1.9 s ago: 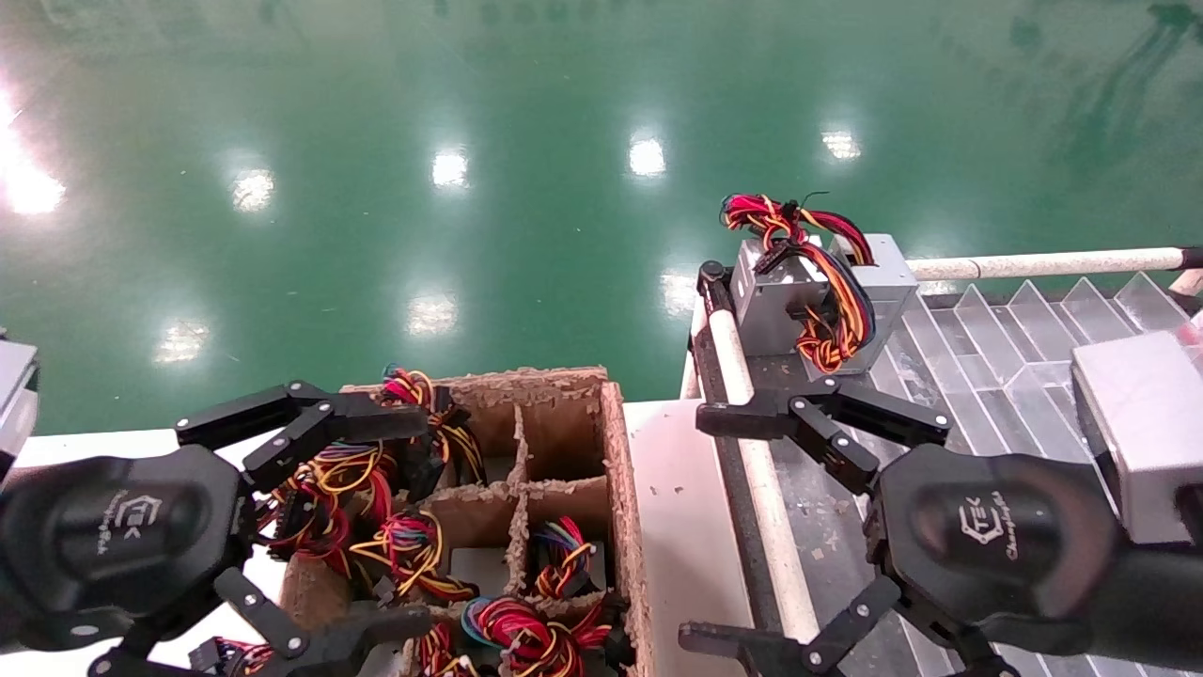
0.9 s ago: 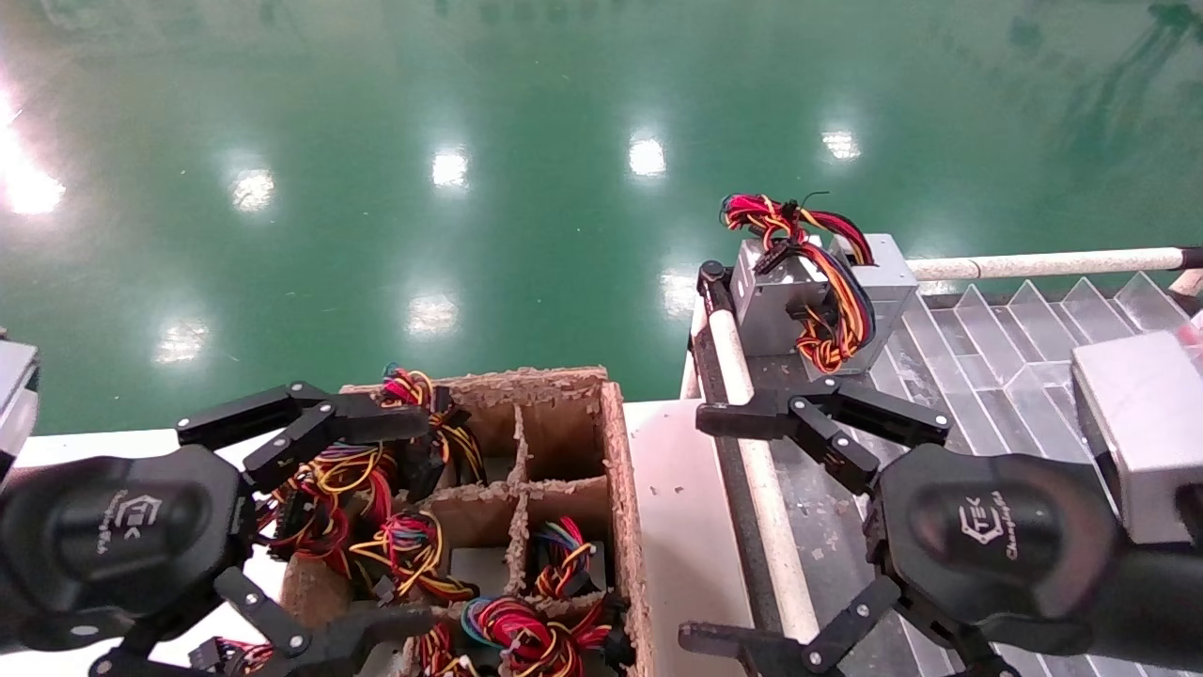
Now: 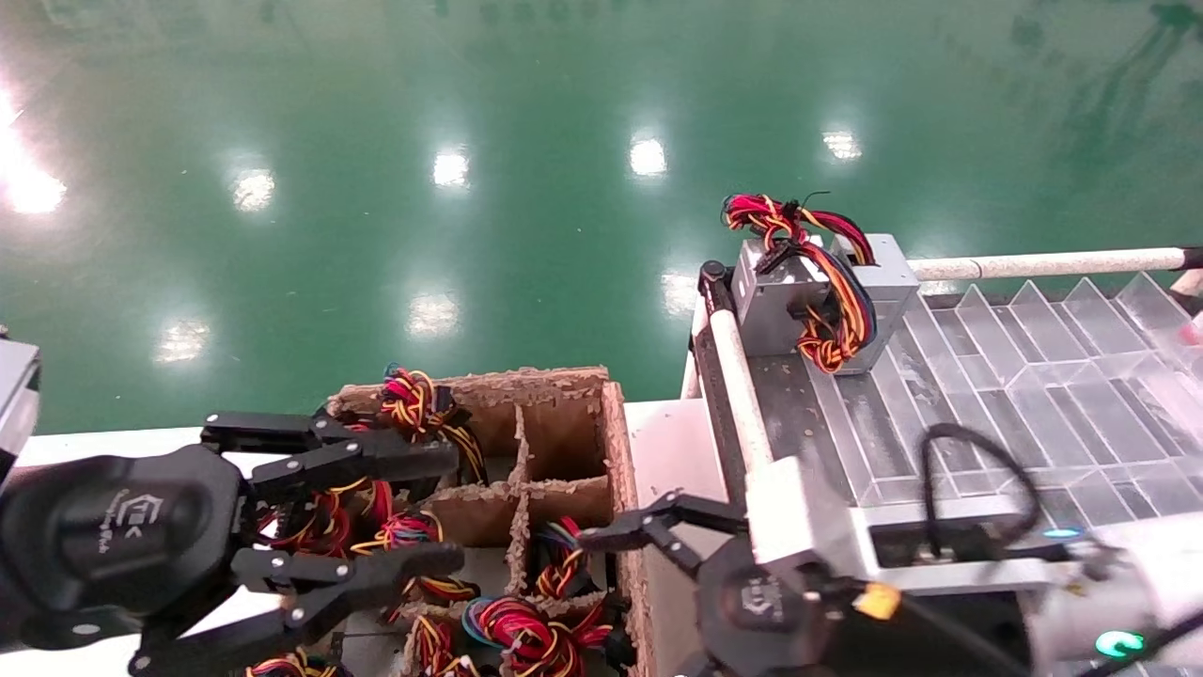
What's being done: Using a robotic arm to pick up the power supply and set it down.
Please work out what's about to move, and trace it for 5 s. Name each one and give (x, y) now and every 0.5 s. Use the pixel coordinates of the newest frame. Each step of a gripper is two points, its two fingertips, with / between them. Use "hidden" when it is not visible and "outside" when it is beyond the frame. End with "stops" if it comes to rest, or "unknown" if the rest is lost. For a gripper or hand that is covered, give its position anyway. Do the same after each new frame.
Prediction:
gray power supply with colorful cables: (553, 662) (553, 662) (553, 662) (553, 662) (553, 662) (558, 655) (587, 577) (629, 455) (759, 340) (895, 334) (947, 343)
robot's left gripper: (452, 572)/(448, 453) (463, 526)/(461, 489) (463, 512)/(463, 502) stops
robot's right gripper: outside/(618, 578) outside/(554, 606) outside/(538, 625) outside/(548, 651) (549, 674)/(549, 664) (542, 615)/(542, 606) (553, 530)/(553, 521) (629, 303)/(629, 294) (826, 168)/(827, 161) (963, 188)/(965, 183) (1033, 195)/(1035, 189)

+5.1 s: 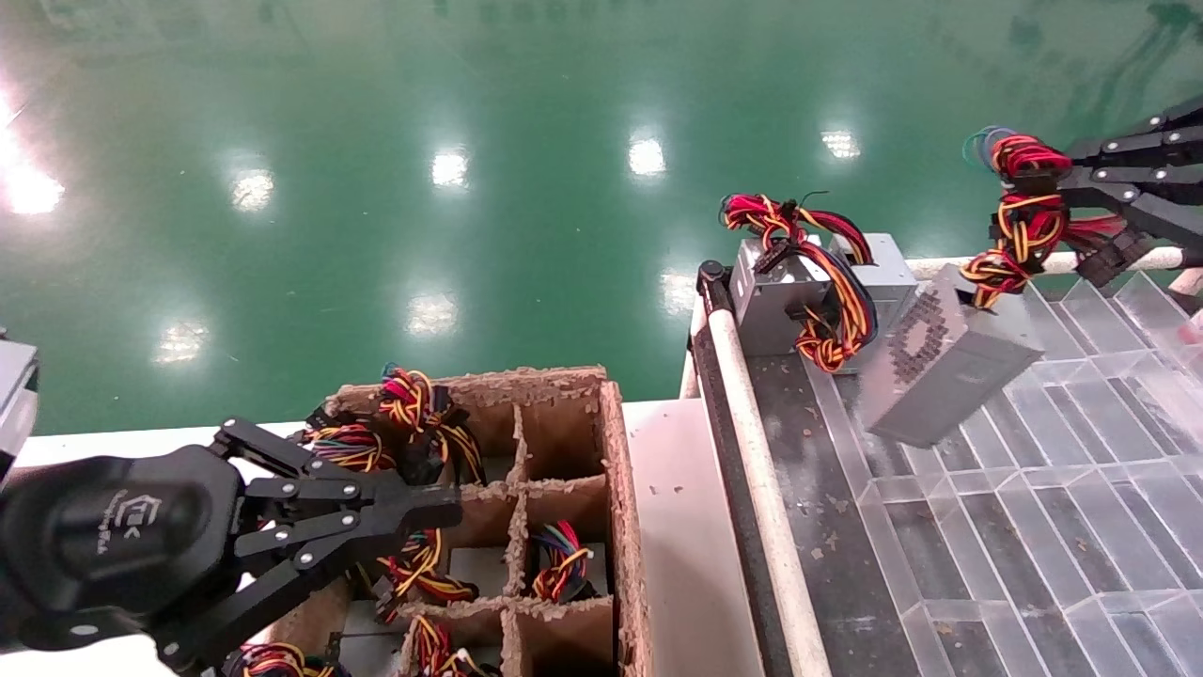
gray power supply with colorful cables: (953, 344) (908, 360) (924, 360) (908, 356) (895, 355) stops
robot's left gripper: (464, 512)/(463, 502) (464, 512)/(463, 502) (464, 512)/(463, 502) (464, 512)/(463, 502) (464, 512)/(463, 502) (464, 512)/(463, 502) (464, 512)/(463, 502) (464, 512)/(463, 502) (463, 515)/(463, 500) (461, 543)/(458, 475) (444, 591)/(441, 441)
robot's right gripper: (1042, 196)/(1044, 191) (975, 233)/(977, 228) (998, 229)/(999, 224) (999, 224)/(1001, 219) (930, 272)/(931, 267) (929, 262)/(931, 254) (944, 187)/(955, 153) (902, 174)/(931, 92) (829, 279)/(856, 179) (773, 398)/(793, 284) (738, 551)/(748, 406)

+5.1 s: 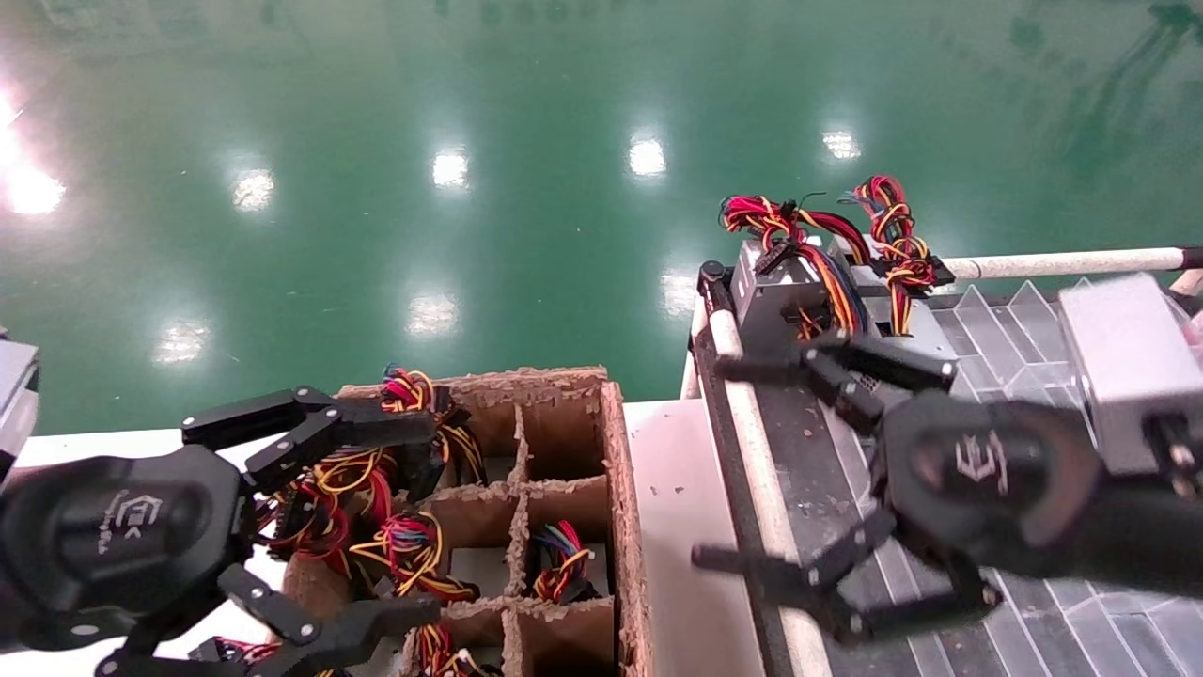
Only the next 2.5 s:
robot's left gripper: (440, 599)/(436, 436) (427, 619)/(425, 424) stops
robot's right gripper: (734, 585)/(741, 430) (729, 671)/(729, 488) (729, 654)/(731, 477) stops

